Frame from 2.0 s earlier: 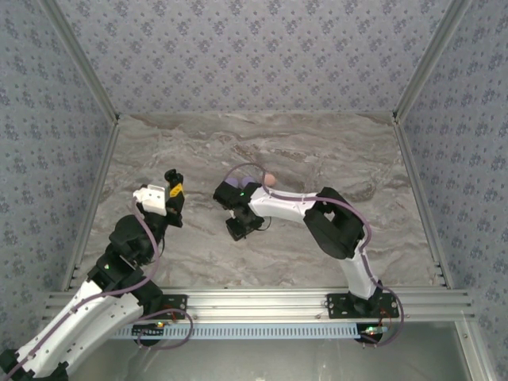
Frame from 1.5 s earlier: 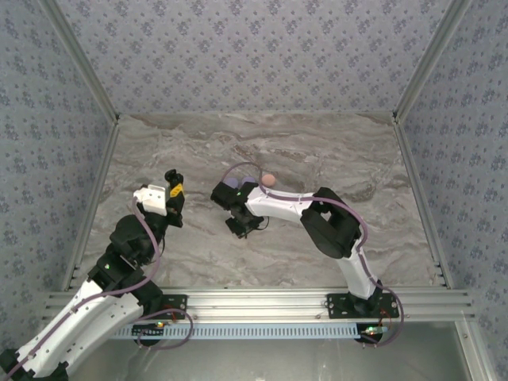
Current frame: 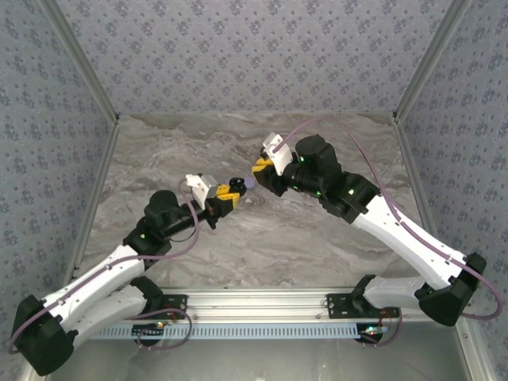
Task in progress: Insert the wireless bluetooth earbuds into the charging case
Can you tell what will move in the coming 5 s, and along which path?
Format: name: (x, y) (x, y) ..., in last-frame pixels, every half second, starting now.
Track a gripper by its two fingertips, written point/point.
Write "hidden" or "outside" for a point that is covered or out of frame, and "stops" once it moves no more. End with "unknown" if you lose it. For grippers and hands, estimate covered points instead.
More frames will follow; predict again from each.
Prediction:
black round charging case: (237, 187) (241, 185) (242, 184) (242, 184) (239, 182) (236, 180) stops
robot's right gripper: (254, 169)/(258, 164) (246, 176)/(250, 170) (243, 179)/(246, 173) (242, 181)/(246, 175) (243, 180)/(246, 174) (268, 164)/(272, 161) (286, 211)/(291, 209) (288, 224)/(294, 222) (288, 226)/(295, 223) (290, 225)/(295, 223) (288, 209)/(293, 207)

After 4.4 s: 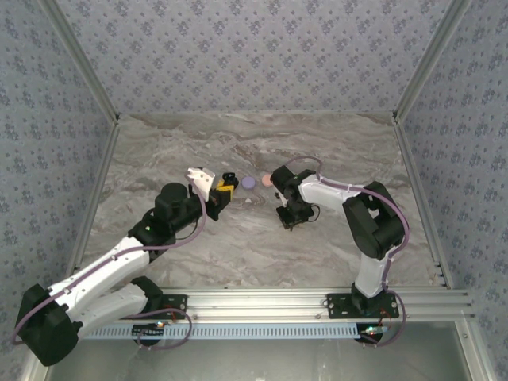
black round charging case: (229, 180) (229, 180) (248, 186) (254, 188) (255, 188) (256, 188) (256, 188) (256, 188) (256, 177) (254, 168) (256, 167)
black earbud: (231, 177) (231, 177) (251, 183) (256, 186) hidden hidden hidden hidden hidden hidden hidden
robot's left gripper: (228, 184)/(231, 187) (228, 185)/(231, 187) (245, 189)/(248, 192) (253, 192)/(254, 195) (254, 192)/(255, 195) (254, 193)/(256, 196) (254, 193)/(256, 196) (254, 193)/(256, 196) (254, 182)/(256, 186) (252, 173)/(255, 177) (254, 172)/(256, 176)
robot's right gripper: (289, 225)/(296, 223) (290, 220)/(294, 218) (278, 176)/(282, 172) (258, 181)/(262, 176) (254, 185)/(258, 180) (254, 185)/(258, 180) (254, 188)/(258, 183) (253, 189)/(258, 182) (259, 169)/(273, 151) (259, 167)/(271, 154) (249, 177)/(257, 162)

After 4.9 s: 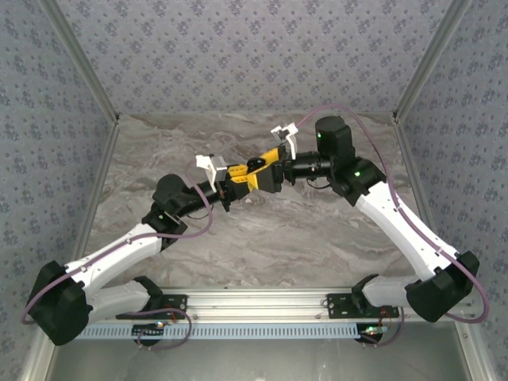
black round charging case: (256, 166) (257, 171) (255, 177) (251, 199) (248, 212) stops
robot's left gripper: (254, 172)/(256, 175) (254, 173)/(256, 176) (251, 179)/(254, 181) (251, 208)/(254, 208) (247, 212)/(252, 211) (229, 199)/(246, 197) (166, 173)/(193, 165) (145, 184)/(173, 177) (147, 177)/(176, 175) (150, 183)/(178, 183) (143, 183)/(170, 181)
robot's right gripper: (248, 177)/(257, 163) (253, 180)/(261, 161) (276, 168)/(299, 150) (290, 164)/(316, 149) (290, 162)/(317, 148) (297, 158)/(326, 148) (351, 178)/(380, 188) (351, 193)/(378, 200) (339, 184)/(366, 186) stops

